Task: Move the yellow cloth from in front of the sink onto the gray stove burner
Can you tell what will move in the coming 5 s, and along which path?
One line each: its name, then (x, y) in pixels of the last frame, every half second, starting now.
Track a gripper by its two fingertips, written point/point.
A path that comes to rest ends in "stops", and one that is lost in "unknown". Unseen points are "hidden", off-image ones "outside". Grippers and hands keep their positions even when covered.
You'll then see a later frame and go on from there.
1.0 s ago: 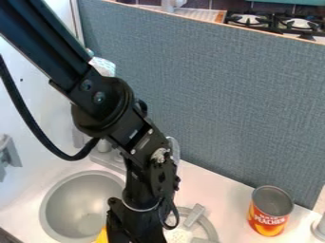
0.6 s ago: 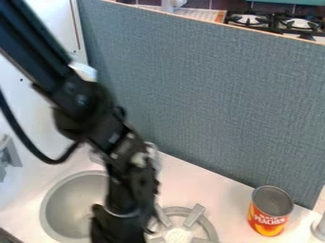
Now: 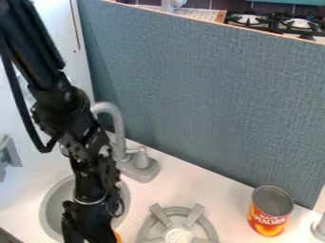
yellow cloth: (107, 240) (106, 240) (105, 240) (103, 238) (127, 228) (167, 225) (177, 227) (179, 229) (179, 230) (178, 232) (177, 234)
black robot gripper: outside (73, 241)/(102, 241) (89, 241)/(110, 241) (95, 239)/(114, 241) (121, 222)/(139, 236) (161, 216)/(180, 230) (169, 220)/(189, 233) (170, 222)/(191, 235) (165, 222)/(187, 237) (158, 222)/(183, 240) (151, 222)/(179, 241)

